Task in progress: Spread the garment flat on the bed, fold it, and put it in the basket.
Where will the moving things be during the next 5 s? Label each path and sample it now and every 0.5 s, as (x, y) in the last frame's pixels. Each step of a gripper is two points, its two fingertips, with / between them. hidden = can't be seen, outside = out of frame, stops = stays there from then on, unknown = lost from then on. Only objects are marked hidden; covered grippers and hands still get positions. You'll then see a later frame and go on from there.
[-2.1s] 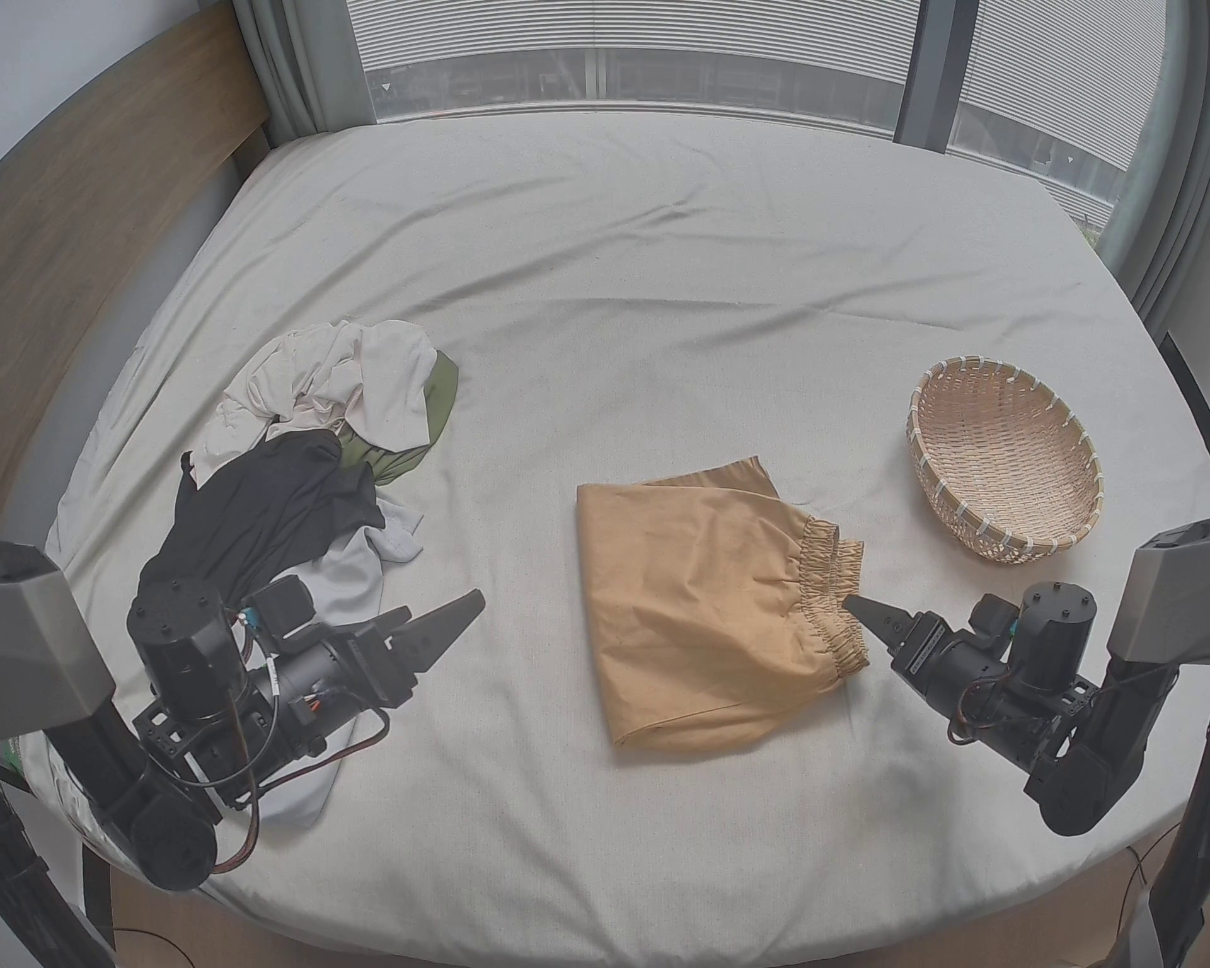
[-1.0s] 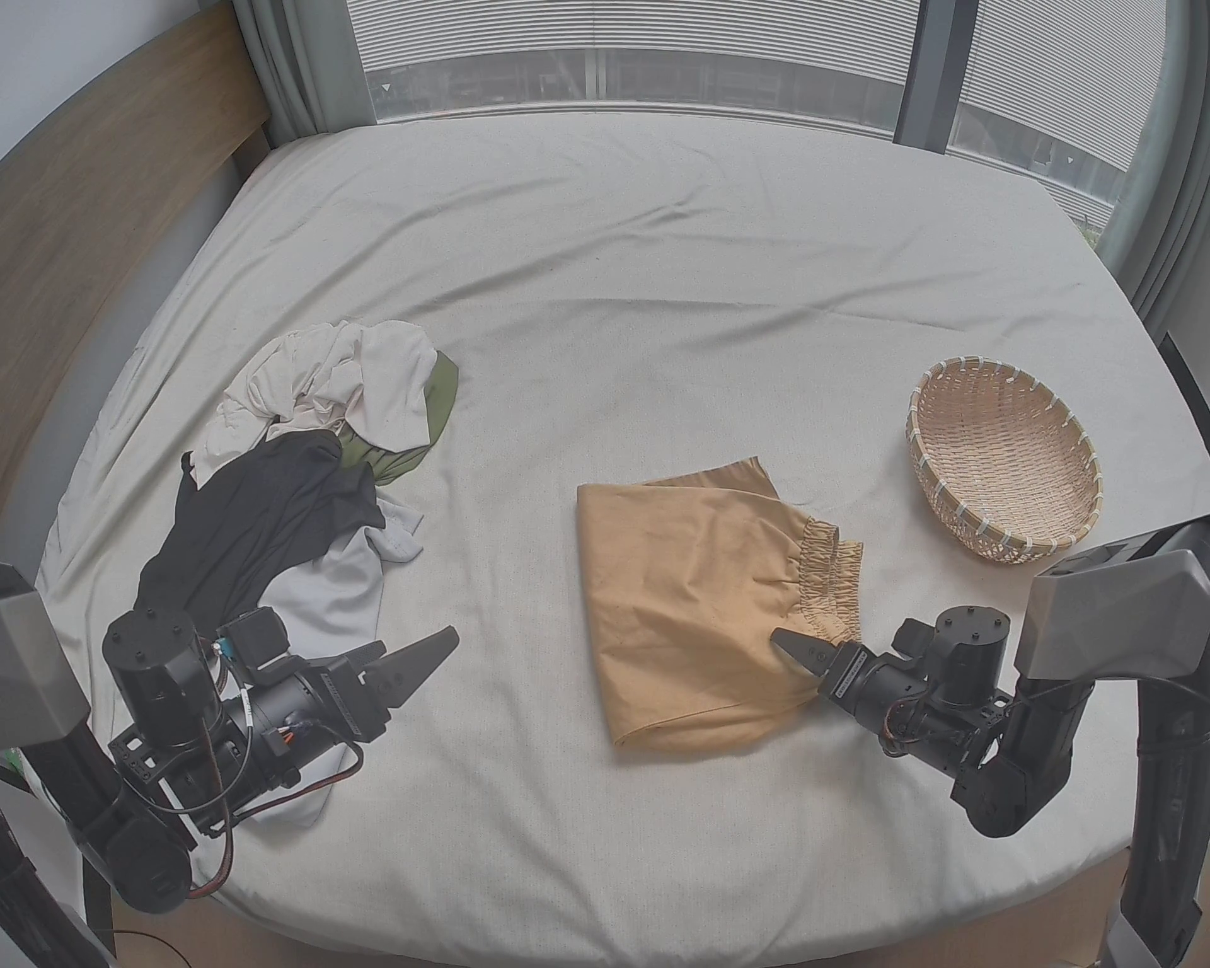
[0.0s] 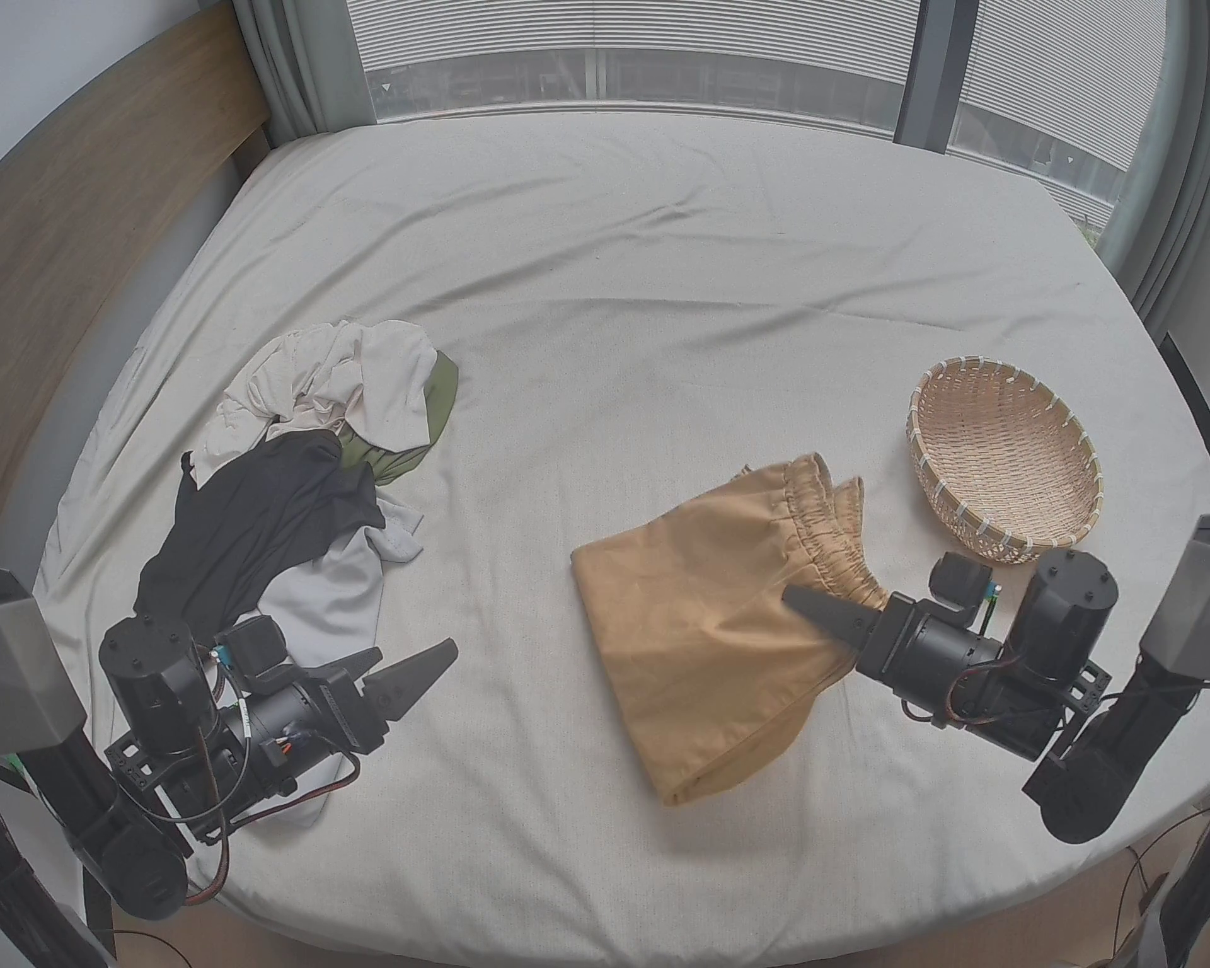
tan shorts: (722, 618) (738, 580) (735, 554) (739, 557) (741, 560) (738, 564) (753, 553) (773, 536) (820, 504) (870, 444) (878, 459)
woven wicker basket: (1004, 459) (1004, 459) (1004, 459) (1004, 459) (1001, 459) (986, 459) (958, 463) (926, 469) (900, 473) (900, 473) (890, 471)
robot's left gripper: (378, 649)/(450, 646) (375, 623)/(448, 622) (374, 626)/(449, 626) (360, 619)/(434, 615) (360, 618)/(435, 615) (359, 623)/(434, 620) (360, 624)/(435, 622) (362, 625)/(437, 623) (366, 627)/(442, 627) (375, 635)/(452, 636) (376, 638)/(453, 640)
robot's right gripper: (791, 581)/(797, 585) (803, 497)/(809, 499) (780, 487)/(786, 488) (781, 488)/(788, 488) (781, 492)/(787, 492) (780, 497)/(787, 497) (780, 499)/(786, 499) (786, 495)/(792, 495) (872, 421)/(877, 424) (937, 362)/(943, 367) (944, 397)/(955, 405)

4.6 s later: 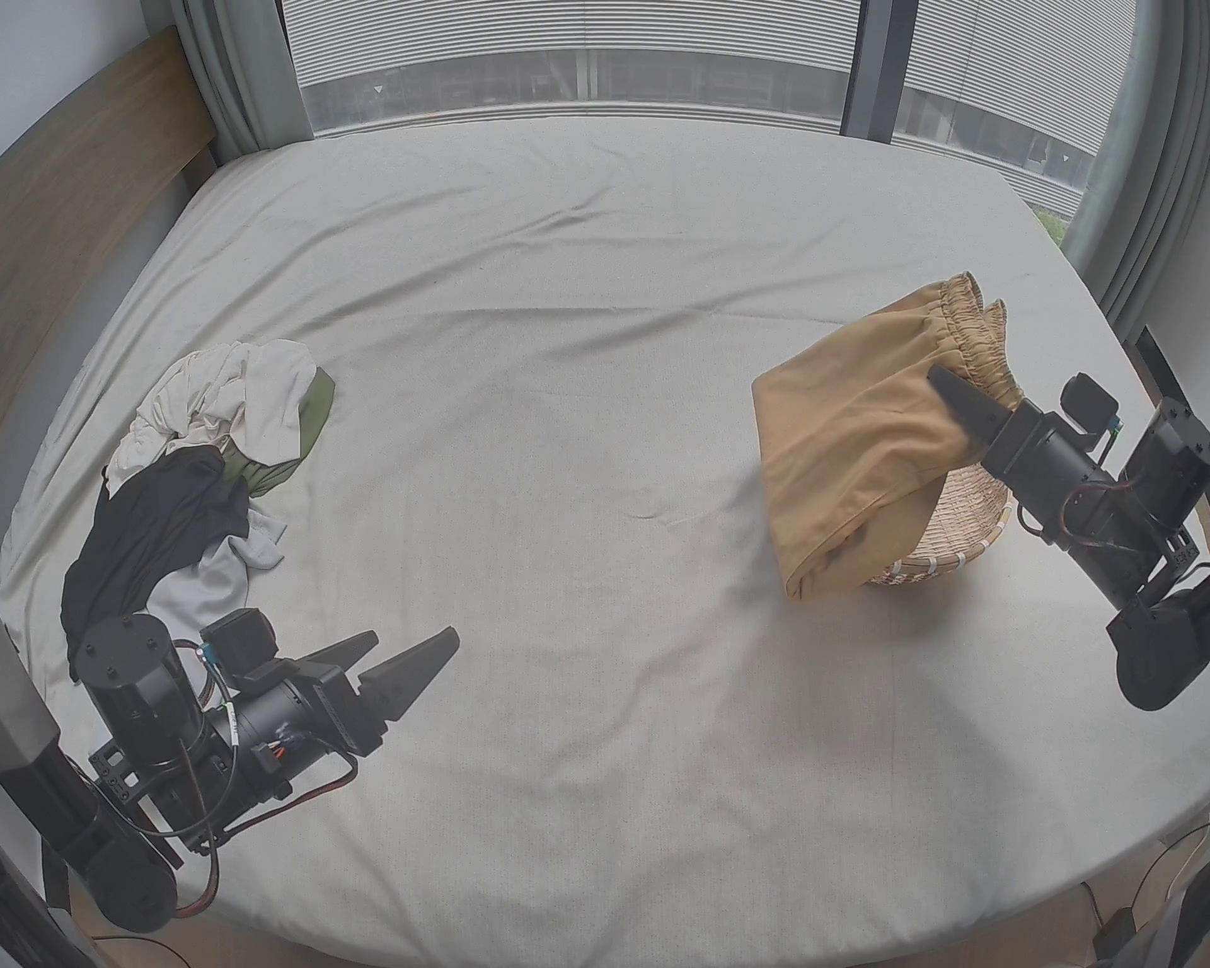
tan shorts: (879, 433) (878, 465) (898, 499) (904, 507) (904, 506) (945, 504) (1010, 503) (1025, 508) stops
woven wicker basket: (900, 473) (888, 470) (895, 466) (897, 466) (900, 467) (938, 469) (999, 474) (1011, 480) stops
robot's left gripper: (374, 635)/(452, 636) (377, 638)/(454, 641) (379, 639)/(457, 642) (380, 641)/(458, 645) (379, 642)/(457, 646) (380, 644)/(458, 648) (380, 645)/(457, 649) (376, 640)/(454, 644) (332, 596)/(388, 636) (232, 800)/(200, 915) (99, 794)/(141, 894)
robot's right gripper: (939, 369)/(945, 374) (940, 397)/(964, 413) (950, 395)/(995, 417) (904, 442)/(951, 446) (880, 469)/(928, 466) (878, 476)/(927, 473) (877, 479)/(926, 475) (878, 489)/(928, 484) (957, 536)/(999, 512) (1080, 659)/(1105, 612) (1121, 810)/(1165, 745)

